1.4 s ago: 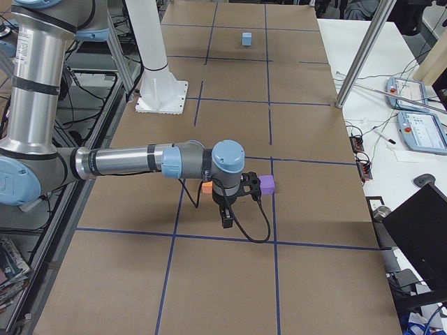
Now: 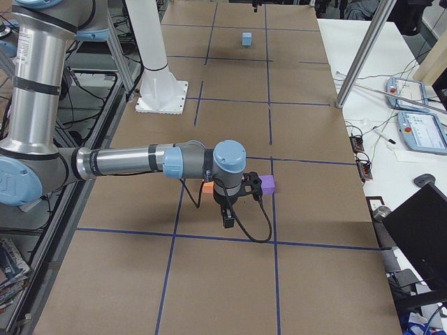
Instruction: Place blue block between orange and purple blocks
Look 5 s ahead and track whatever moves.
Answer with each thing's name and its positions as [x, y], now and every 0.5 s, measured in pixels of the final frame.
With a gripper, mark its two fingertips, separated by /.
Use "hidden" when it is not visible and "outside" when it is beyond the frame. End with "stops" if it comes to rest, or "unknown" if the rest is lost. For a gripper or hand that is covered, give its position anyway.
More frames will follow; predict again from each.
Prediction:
light blue block: [247, 39] [247, 39] [247, 39] [247, 39] [247, 39] [249, 39] [257, 40] [264, 44] [257, 63] [250, 80] [242, 96]
robot's left gripper: [258, 8]/[254, 14] [251, 28]/[250, 34] [245, 34]/[244, 40] [242, 39]/[241, 46] [242, 40]/[241, 47] [245, 39]/[245, 44] [256, 39]/[255, 44] [261, 50]/[261, 55] [250, 72]/[250, 78] [244, 88]/[244, 95] [241, 93]/[241, 100]

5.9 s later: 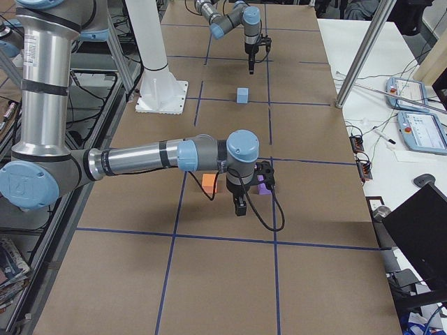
light blue block: [242, 96] [242, 96] [242, 96] [242, 96] [242, 96] [242, 96] [242, 96] [242, 96] [245, 109] [249, 126] [247, 144]
robot's left gripper: [250, 67]/[250, 77] [260, 36]/[257, 45] [258, 5]/[255, 12] outside stops
robot's right gripper: [234, 190]/[238, 212] [250, 156]/[254, 176] [256, 117]/[258, 133] [248, 95]/[248, 108] [245, 87]/[244, 98] [247, 85]/[246, 95] [244, 89]/[242, 99] [243, 93]/[242, 101] [249, 94]/[249, 101] [252, 114]/[253, 121] [246, 148]/[248, 157]

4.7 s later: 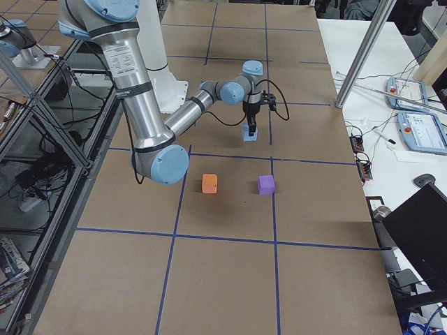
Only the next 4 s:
light blue block: [250, 133] [244, 153] [240, 177] [240, 180] [240, 182] [240, 182] [240, 182] hidden hidden
robot's right gripper: [250, 128]/[251, 136] [242, 158]/[243, 168] [240, 173]/[241, 184] [241, 177]/[241, 188] [242, 167]/[243, 184] [244, 179]/[247, 198] [232, 200]/[236, 223] [222, 204]/[225, 228] [222, 205]/[224, 228]

